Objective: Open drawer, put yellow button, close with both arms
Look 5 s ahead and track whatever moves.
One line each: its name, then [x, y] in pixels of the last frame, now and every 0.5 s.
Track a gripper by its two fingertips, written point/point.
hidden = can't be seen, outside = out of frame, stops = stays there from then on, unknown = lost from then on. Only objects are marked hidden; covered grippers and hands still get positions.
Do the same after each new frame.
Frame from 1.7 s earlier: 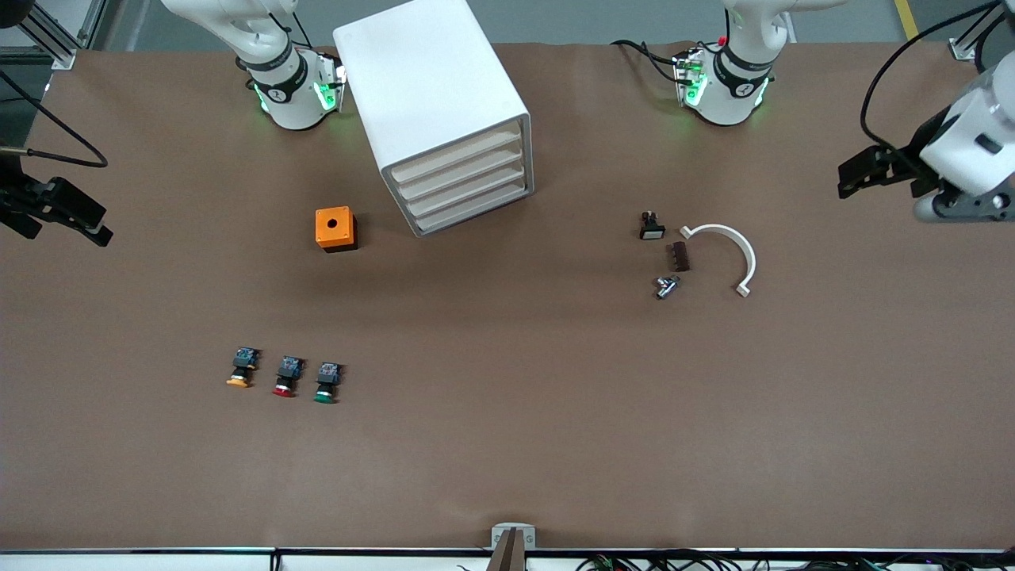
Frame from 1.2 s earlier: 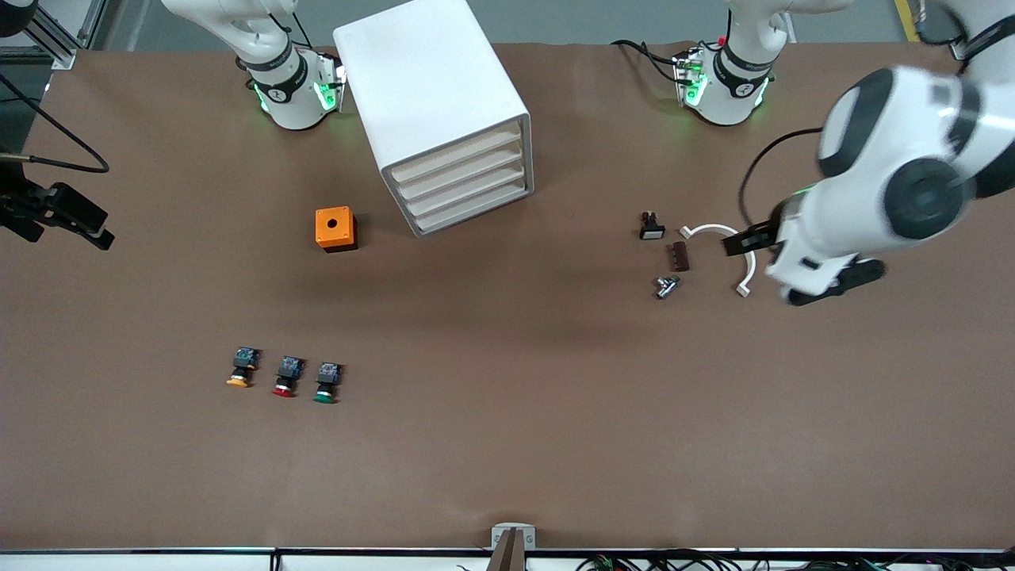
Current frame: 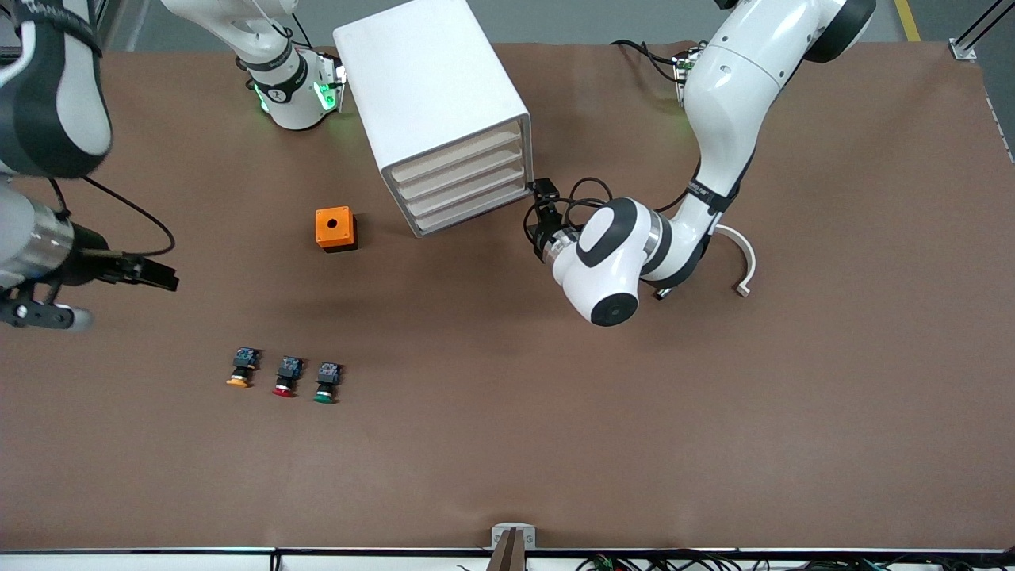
yellow button: [243, 366] [243, 366] [243, 366] [243, 366] [243, 367] [245, 369] [253, 368] [259, 339] [282, 295] [331, 247] [383, 231]
white drawer: [436, 103] [436, 103] [436, 103] [438, 107] [446, 123] [459, 151] [466, 167] stops
robot's left gripper: [528, 222]/[527, 183] [491, 188]/[484, 159] [478, 176]/[472, 152] [463, 154]/[460, 144] [473, 177]/[472, 172] [495, 214]/[494, 209] [512, 245]/[509, 220] [603, 287]/[605, 245] [670, 290]/[678, 243] [692, 278]/[713, 229] [715, 269]/[757, 231]
robot's right gripper: [120, 279]/[175, 286] [164, 318]/[212, 325] [208, 336]/[249, 344] [235, 345]/[274, 352] [226, 350]/[262, 354] [236, 351]/[265, 355] [246, 356]/[262, 357] [256, 326]/[273, 332] [275, 266]/[292, 279] [353, 218]/[366, 237] [457, 202]/[466, 221]

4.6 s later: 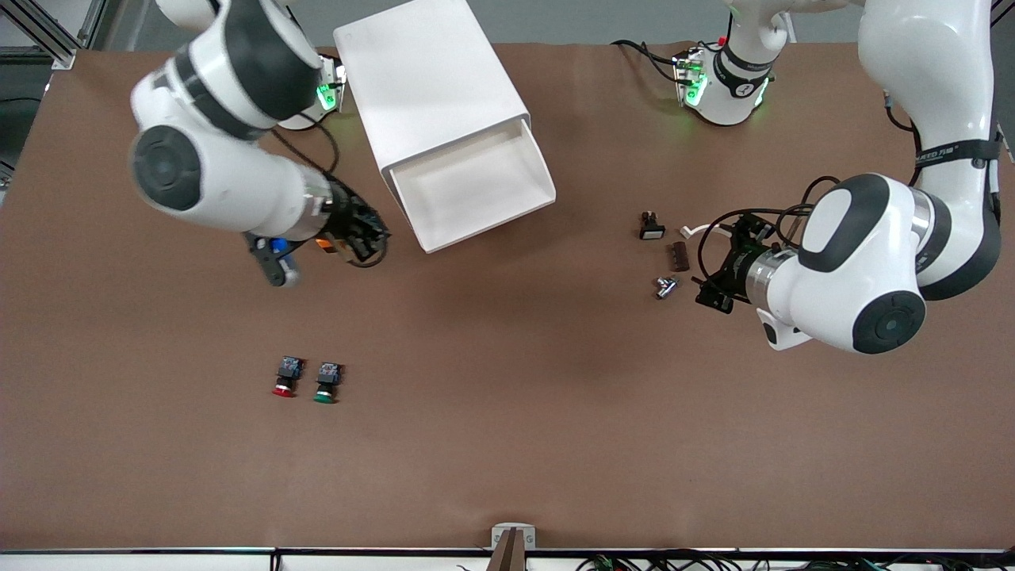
yellow button: [339, 239] [392, 230] [445, 220] [475, 213] [476, 213] [476, 213] [463, 194] hidden [446, 154] stops
white drawer: [466, 167] [466, 167] [466, 167] [466, 167] [466, 167] [466, 167] [451, 137] [436, 103] stops
robot's left gripper: [697, 277]/[721, 228] [719, 268]/[763, 232] [678, 261]/[728, 234] [605, 271]/[655, 257] [524, 261]/[573, 254] [487, 253]/[533, 246] [458, 209]/[502, 198] [441, 177]/[483, 165] [513, 253]/[557, 231] [674, 278]/[730, 263] [801, 243]/[870, 237]
robot's right gripper: [372, 215]/[384, 234] [465, 200]/[474, 220] [484, 197]/[492, 215] [476, 190]/[491, 228] [356, 222]/[382, 266] [215, 273]/[257, 300] [73, 281]/[133, 282] [47, 245]/[112, 244] [52, 226]/[117, 225] [37, 218]/[105, 219] [31, 224]/[98, 228]

